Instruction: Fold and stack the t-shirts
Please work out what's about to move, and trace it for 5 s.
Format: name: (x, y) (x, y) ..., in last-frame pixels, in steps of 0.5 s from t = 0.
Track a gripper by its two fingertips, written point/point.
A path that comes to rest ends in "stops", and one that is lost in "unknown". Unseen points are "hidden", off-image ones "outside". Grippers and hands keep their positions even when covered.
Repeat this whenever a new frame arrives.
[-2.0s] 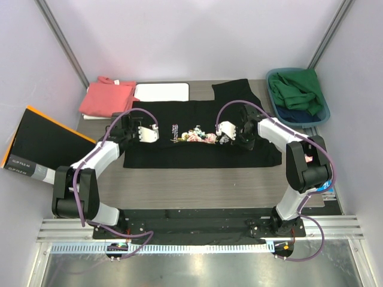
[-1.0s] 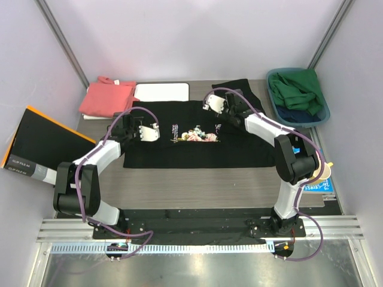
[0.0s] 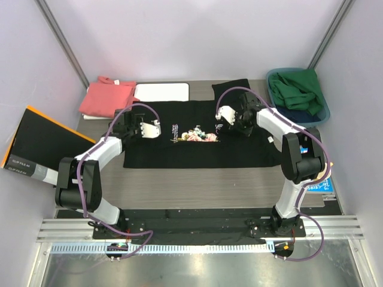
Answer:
robot's right gripper: (240, 134)/(240, 134) (237, 140)/(237, 140) (244, 116)/(244, 116) (238, 106)/(239, 104) (242, 129)/(247, 122) (231, 115)/(236, 108) (222, 124)/(227, 117) (222, 124)/(224, 121) (221, 124)/(221, 124) (220, 124)/(220, 124) (212, 122)/(213, 119)

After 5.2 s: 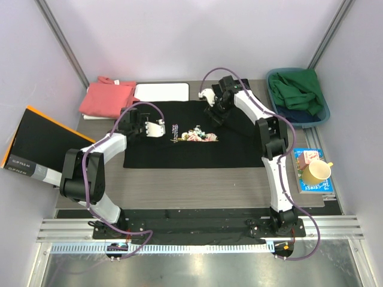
robot's right gripper: (213, 126)/(217, 119) (243, 130)/(246, 124) (248, 135)/(250, 128) (249, 137)/(251, 131) (249, 138)/(251, 132) (250, 134)/(250, 134) (250, 126)/(250, 126) (249, 126)/(250, 126) (248, 124)/(248, 124) (247, 112)/(247, 112) (245, 110)/(250, 102)

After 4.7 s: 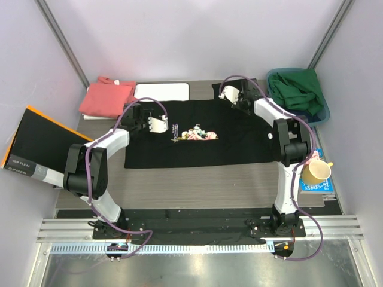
robot's left gripper: (141, 113)/(142, 125) (141, 115)/(142, 127) (142, 127)/(143, 139) (140, 119)/(140, 133) (140, 135)/(139, 148) (137, 135)/(136, 147) (136, 133)/(135, 145) (135, 138)/(135, 143) (135, 136)/(134, 144) (134, 133)/(133, 140) (135, 136)/(134, 142)
robot's right gripper: (245, 109)/(246, 106) (247, 113)/(248, 111) (251, 131)/(251, 131) (251, 138)/(251, 138) stops

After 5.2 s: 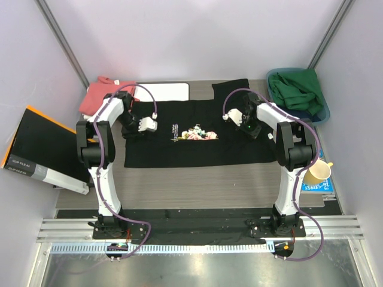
robot's left gripper: (135, 137)/(134, 142) (134, 141)/(134, 141) (132, 140)/(132, 140) (128, 141)/(128, 142) (125, 132)/(124, 140) (141, 154)/(138, 163) (141, 159)/(138, 168) (141, 161)/(138, 170) (142, 167)/(140, 175) (143, 165)/(141, 173) (144, 163)/(142, 170)
robot's right gripper: (250, 140)/(250, 140) (250, 140)/(250, 140) (250, 140)/(250, 140) (250, 140)/(250, 140) (249, 141)/(251, 137) (255, 154)/(256, 145) (259, 173)/(258, 164) (258, 165)/(258, 156) (257, 163)/(257, 154) (253, 163)/(253, 153) (252, 167)/(252, 157)

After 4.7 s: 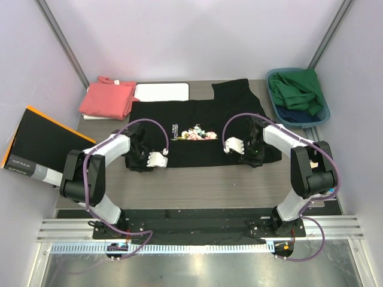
black floral t-shirt: (203, 129) (203, 129) (204, 131) (203, 146) (202, 155) stops
robot's left gripper: (143, 164)/(141, 172) (144, 164)/(143, 166) (144, 167)/(144, 167) (138, 194)/(138, 194) (143, 176)/(139, 187) (136, 115)/(139, 126) (132, 117)/(132, 127) (132, 119)/(132, 129) (132, 121)/(132, 128) (133, 122)/(132, 129) (133, 126)/(132, 128)
robot's right gripper: (253, 167)/(252, 158) (252, 165)/(252, 158) (253, 162)/(253, 162) (256, 182)/(256, 182) (253, 186)/(252, 176) (242, 118)/(249, 113) (237, 105)/(244, 102) (237, 106)/(244, 103) (237, 102)/(244, 100) (236, 96)/(245, 94) (230, 96)/(233, 95)

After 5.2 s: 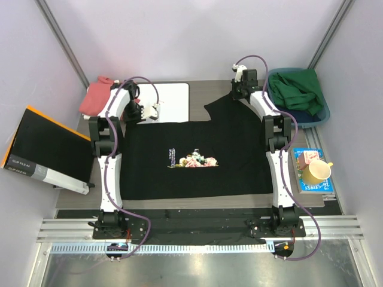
black floral t-shirt: (202, 154) (202, 154) (202, 154) (202, 157) (202, 163) (202, 166) (202, 168) stops
robot's left gripper: (133, 128)/(133, 128) (133, 127)/(133, 127) (133, 121)/(133, 121) (128, 130)/(128, 130) (126, 140)/(126, 140) (124, 151)/(124, 151) (124, 153)/(124, 153) (125, 156)/(125, 156) (126, 161)/(126, 161) (127, 161)/(126, 164) (127, 156)/(124, 163)
robot's right gripper: (232, 96)/(232, 96) (235, 97)/(235, 97) (240, 90)/(240, 90) (244, 101)/(244, 101) (250, 128)/(250, 128) (260, 143)/(260, 143) (257, 158)/(257, 158) (258, 164)/(258, 164) (259, 170)/(259, 170) (259, 176)/(259, 175) (259, 179)/(258, 171)

